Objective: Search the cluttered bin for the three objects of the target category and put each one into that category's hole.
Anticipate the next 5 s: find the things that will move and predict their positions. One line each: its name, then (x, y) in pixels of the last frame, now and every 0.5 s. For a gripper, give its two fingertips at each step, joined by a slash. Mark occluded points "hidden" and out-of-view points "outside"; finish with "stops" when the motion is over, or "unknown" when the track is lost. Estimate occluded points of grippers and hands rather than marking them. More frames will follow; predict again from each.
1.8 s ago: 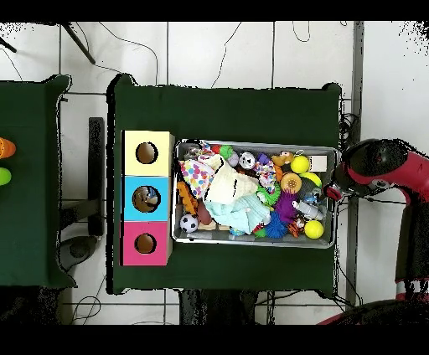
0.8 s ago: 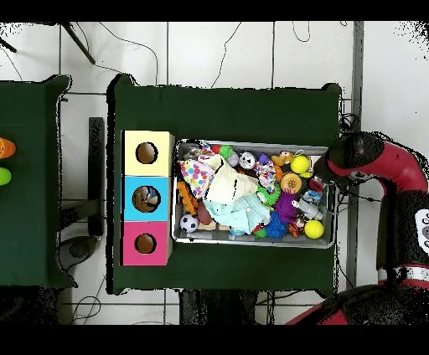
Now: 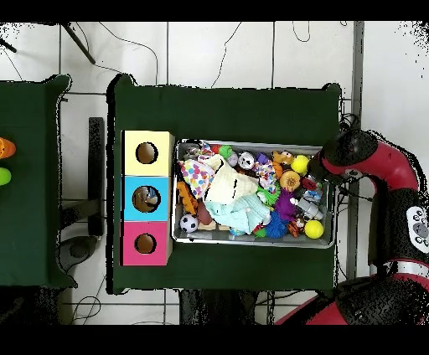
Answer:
gripper: (297, 189)/(303, 181) (297, 189)/(302, 180) (298, 188)/(303, 180) (304, 183)/(309, 174) (308, 182)/(314, 173) (303, 186)/(309, 177) (306, 193)/(311, 185) (315, 198)/(321, 189) (318, 202)/(323, 193) (315, 197)/(320, 188) (314, 194)/(317, 189)

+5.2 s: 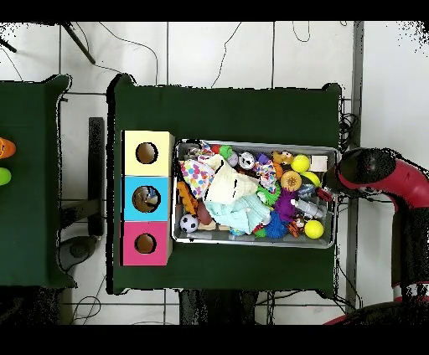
small grey and blue plush toy: (306, 192) (306, 192) (304, 193) (292, 191) (279, 188) (268, 187) (256, 187) (243, 188) (235, 190) (223, 194) hidden
gripper: (313, 195)/(317, 188) (315, 193)/(316, 191) (316, 195)/(317, 194) (312, 196)/(312, 196) (298, 189)/(299, 189) (289, 192)/(290, 192) (276, 192)/(276, 191) (256, 194)/(257, 194) (247, 197)/(248, 197) (241, 200)/(242, 200) (224, 207)/(224, 207)

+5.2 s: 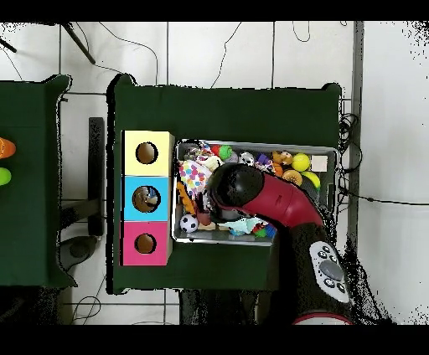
gripper: (213, 207)/(213, 207) (208, 209)/(209, 209) (198, 206)/(199, 206) (191, 200)/(191, 200) (189, 196)/(190, 196) (181, 197)/(182, 197) (184, 195)/(184, 195) (177, 193)/(178, 193) (151, 198)/(151, 198) (155, 186)/(155, 186) (169, 178)/(170, 179)

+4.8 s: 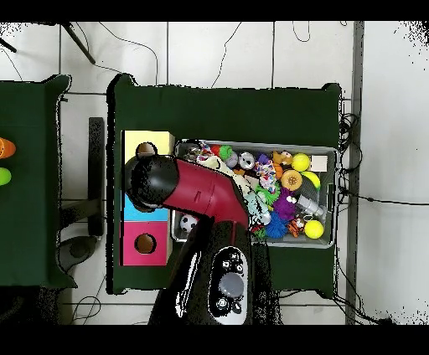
small grey and blue plush toy: hidden hidden (150, 167) (155, 163) (159, 160) hidden hidden (158, 161) (162, 172) (164, 180) (157, 186)
gripper: (163, 180)/(164, 180) (166, 183)/(167, 183) (157, 183)/(158, 183) (161, 176)/(161, 177) (163, 173)/(163, 173) (167, 170)/(168, 170) (166, 169)/(166, 170) (163, 173)/(163, 173) (164, 184)/(164, 184) (166, 191)/(166, 192) (160, 195)/(160, 196)

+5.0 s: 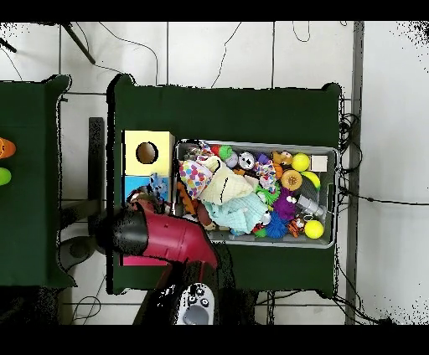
small grey and blue plush toy: (157, 186) (144, 192) (147, 196) stops
gripper: (159, 196)/(159, 196) (149, 203)/(150, 203) (157, 208)/(158, 209) (158, 209)/(159, 209) (158, 209)/(158, 209) (158, 209)/(158, 209) (152, 207)/(164, 211) (152, 206)/(165, 210) (153, 206)/(166, 211) (148, 211)/(162, 216) (146, 208)/(161, 213)

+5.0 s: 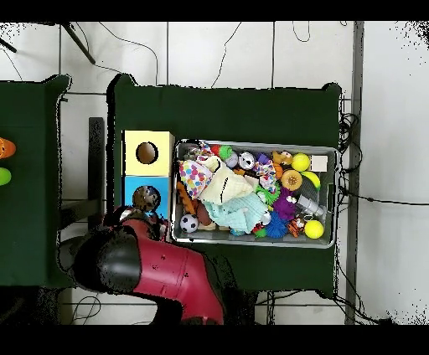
gripper: (146, 208)/(161, 213) (201, 196)/(212, 204) (231, 203)/(242, 212) (212, 207)/(224, 214) (211, 203)/(222, 210) (218, 194)/(230, 201) (218, 194)/(229, 201) (215, 188)/(227, 194) (226, 190)/(226, 190) (225, 186)/(225, 186) (236, 190)/(236, 190)

